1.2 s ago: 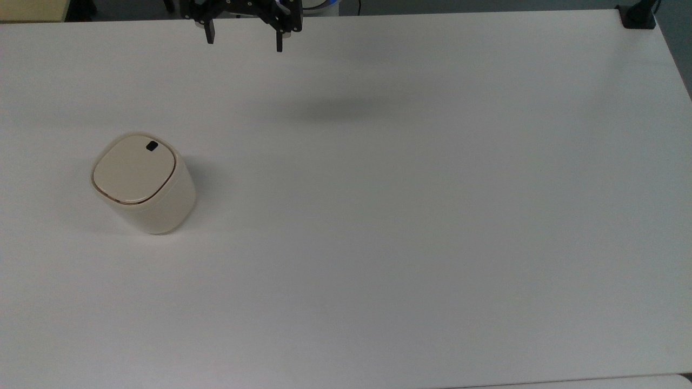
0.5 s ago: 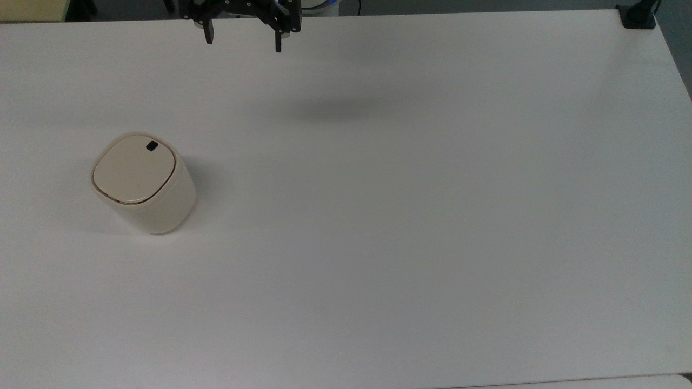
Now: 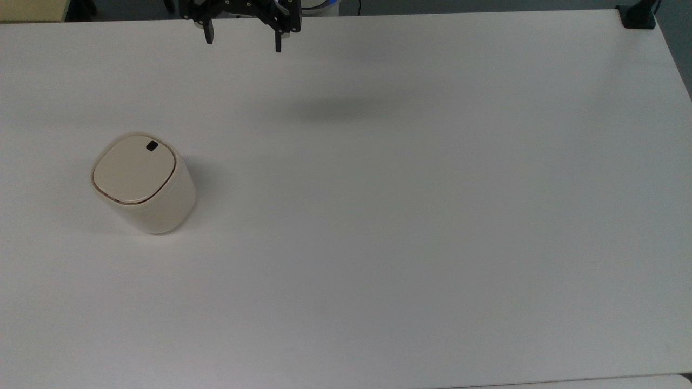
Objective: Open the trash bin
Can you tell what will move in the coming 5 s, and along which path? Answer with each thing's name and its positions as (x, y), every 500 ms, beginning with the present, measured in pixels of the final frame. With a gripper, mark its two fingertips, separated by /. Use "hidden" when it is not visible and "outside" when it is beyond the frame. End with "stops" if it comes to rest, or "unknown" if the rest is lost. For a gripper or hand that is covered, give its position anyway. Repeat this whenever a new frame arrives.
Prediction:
gripper: (213, 39)/(276, 46) (237, 49)/(255, 51) (242, 51)/(243, 52) (185, 75)/(186, 76) (158, 110)/(159, 111) (143, 134)/(143, 134) (142, 148)/(143, 148) (142, 149)/(143, 150) (155, 137)/(159, 138) (226, 99)/(231, 99) (243, 84)/(250, 84)

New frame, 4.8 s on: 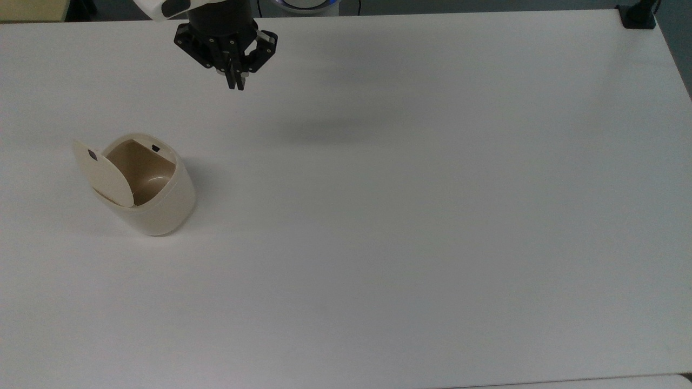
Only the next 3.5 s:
gripper: (234, 85)/(240, 85) (243, 84)/(250, 84) (241, 81)/(250, 81) (233, 80)/(254, 82) (231, 76)/(252, 78) (262, 66)/(283, 67) (268, 64)/(291, 64) (249, 52)/(311, 54)

